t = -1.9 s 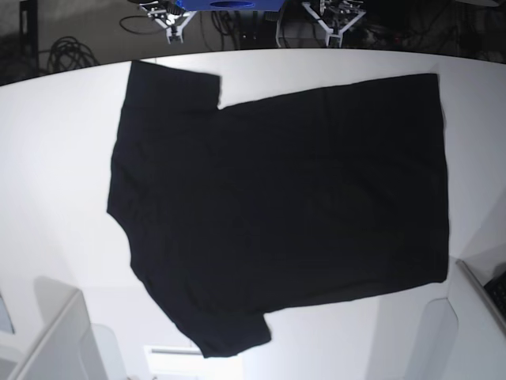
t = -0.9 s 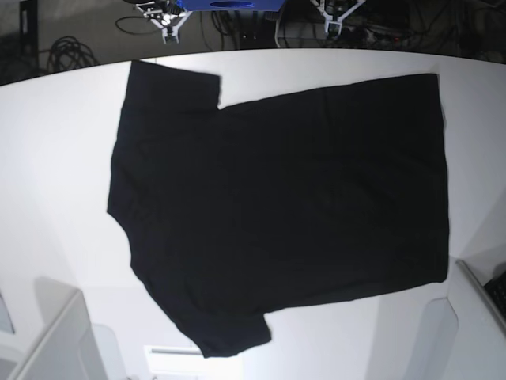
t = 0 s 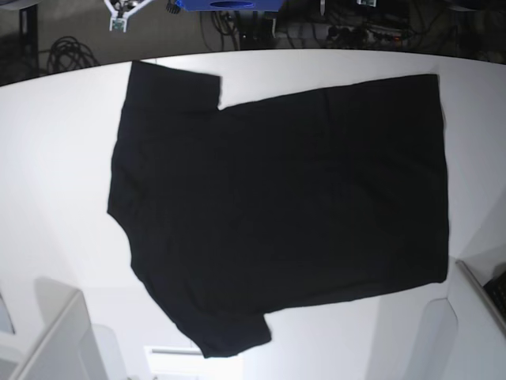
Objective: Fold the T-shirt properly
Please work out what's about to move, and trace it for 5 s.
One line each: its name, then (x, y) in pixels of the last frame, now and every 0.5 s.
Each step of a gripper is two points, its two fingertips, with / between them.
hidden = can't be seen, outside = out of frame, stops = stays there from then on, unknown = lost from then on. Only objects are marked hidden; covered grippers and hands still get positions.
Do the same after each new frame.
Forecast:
black T-shirt: (273, 202) (273, 202) (273, 202) (273, 202) (273, 202) (273, 202) (273, 202) (272, 200) (266, 186) (264, 181) (268, 190)
robot's left gripper: (361, 2)/(360, 2) (407, 42)/(406, 42) (451, 75)/(444, 78) (467, 75)/(449, 86) (464, 83)/(447, 94) (448, 86)/(431, 97) (436, 92)/(419, 103) (424, 98)/(424, 98) (423, 88)/(422, 88) (431, 86)/(431, 86) (422, 110)/(421, 110)
robot's right gripper: (131, 10)/(131, 10) (91, 57)/(91, 57) (112, 111)/(105, 108) (124, 125)/(104, 115) (139, 113)/(121, 105) (153, 110)/(136, 104) (153, 110)/(136, 104) (147, 109)/(146, 109) (130, 83)/(129, 83) (129, 81)/(128, 80) (128, 130)/(127, 130)

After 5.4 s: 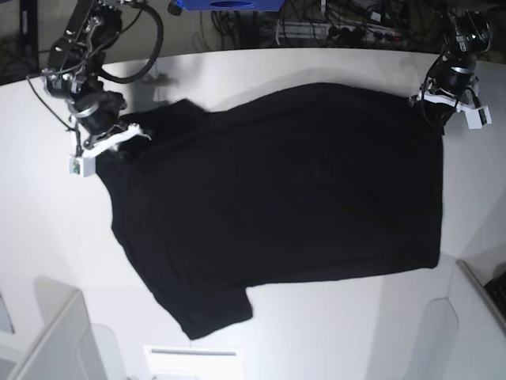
black T-shirt: (270, 196) (270, 204) (271, 208) (271, 213) (271, 215) stops
robot's left gripper: (430, 130)/(429, 130) (430, 133)/(430, 133) (435, 148)/(435, 148) (438, 159)/(437, 160) (437, 170)/(436, 171) (440, 175)/(439, 176) (446, 176)/(436, 186) (459, 195)/(443, 212) (469, 132)/(459, 150) (457, 131)/(444, 146) (457, 143)/(443, 159)
robot's right gripper: (128, 164)/(127, 164) (135, 179)/(134, 179) (142, 201)/(141, 201) (150, 210)/(149, 209) (155, 221)/(155, 220) (156, 221)/(155, 221) (149, 229)/(138, 222) (119, 202)/(107, 194) (118, 152)/(107, 143) (134, 149)/(121, 135) (135, 152)/(121, 138)

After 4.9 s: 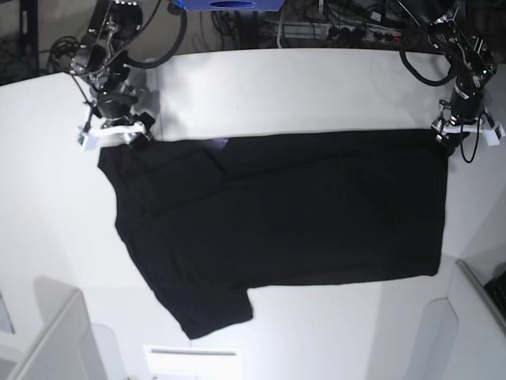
black T-shirt: (271, 217) (271, 217) (271, 217) (273, 218) (277, 219) (275, 203) (269, 176) (266, 158) stops
robot's left gripper: (458, 141)/(444, 156) (444, 150)/(437, 157) (440, 152)/(438, 153) (435, 149)/(434, 150) (464, 176)/(463, 177) (457, 130)/(455, 131) (443, 114)/(441, 115) (440, 93)/(439, 93) (443, 89)/(441, 89) (483, 83)/(458, 100) (495, 142)/(471, 154)
robot's right gripper: (134, 152)/(121, 138) (112, 148)/(100, 132) (116, 167)/(107, 151) (104, 163)/(103, 161) (90, 212)/(89, 211) (98, 157)/(97, 155) (92, 119)/(91, 118) (92, 94)/(91, 93) (92, 94)/(91, 92) (83, 103)/(72, 87) (81, 192)/(65, 181)

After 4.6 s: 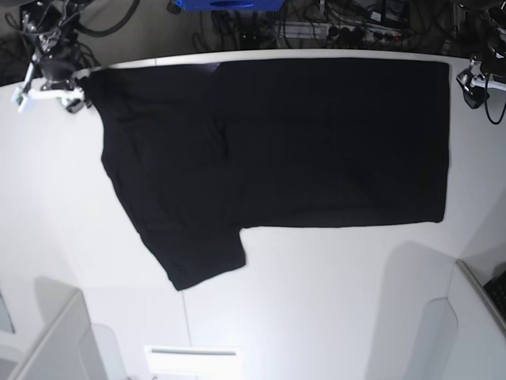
black T-shirt: (266, 154) (266, 154) (266, 154) (266, 154) (266, 154) (266, 154) (266, 154) (266, 154) (265, 152) (263, 146) (261, 134)
robot's left gripper: (495, 89)/(470, 108) (483, 161)/(469, 167) (481, 170)/(481, 170) (482, 170)/(482, 170) (494, 170)/(467, 185) (458, 202)/(431, 216) (448, 217)/(420, 230) (432, 221)/(431, 222) (430, 219)/(429, 219) (432, 207)/(431, 207) (435, 189)/(434, 189)
robot's right gripper: (70, 114)/(59, 99) (94, 204)/(78, 193) (134, 256)/(114, 247) (165, 257)/(139, 253) (161, 252)/(160, 252) (161, 252)/(160, 252) (161, 252)/(161, 251) (161, 251)/(160, 251) (156, 261)/(155, 261) (135, 251)/(135, 251) (115, 223)/(115, 223)

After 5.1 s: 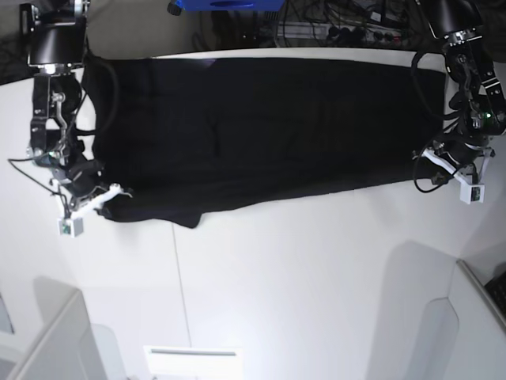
black T-shirt: (260, 131) (261, 118) (265, 112) (265, 112) (265, 110) (265, 108) (265, 106) (264, 106) (263, 107) (262, 107) (259, 129)
robot's left gripper: (434, 184)/(433, 184) (446, 172)/(444, 172) (445, 160)/(444, 160) (445, 160)/(444, 160) (443, 146)/(442, 146) (441, 129)/(439, 129) (438, 120)/(437, 120) (467, 117)/(436, 118) (421, 126)/(421, 126) (423, 130)/(423, 130) (410, 133)/(409, 133)
robot's right gripper: (109, 220)/(109, 220) (100, 194)/(99, 193) (105, 158)/(104, 158) (101, 142)/(101, 142) (110, 123)/(110, 123) (109, 106)/(109, 106) (105, 104)/(105, 104) (102, 113)/(91, 106) (111, 151)/(111, 151) (91, 164)/(91, 164) (115, 146)/(115, 146)

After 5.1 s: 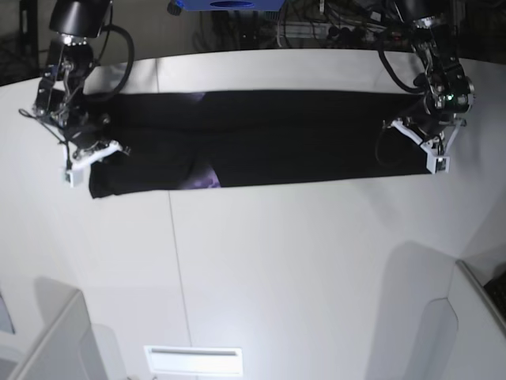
black T-shirt: (258, 139) (257, 158) (257, 158) (257, 158) (252, 158) (247, 158) (241, 158) (234, 158) (226, 158) stops
robot's left gripper: (408, 144)/(408, 144) (420, 182)/(420, 182) (451, 157)/(449, 157) (439, 153)/(407, 158) (415, 157)/(413, 157) (421, 167)/(419, 167) (345, 168)/(342, 167) (303, 172)/(300, 171) (273, 169)/(271, 169) (255, 167)/(252, 166) (255, 170)/(252, 169)
robot's right gripper: (112, 160)/(112, 160) (100, 194)/(99, 194) (105, 187)/(105, 187) (134, 182)/(134, 182) (134, 169)/(134, 169) stops

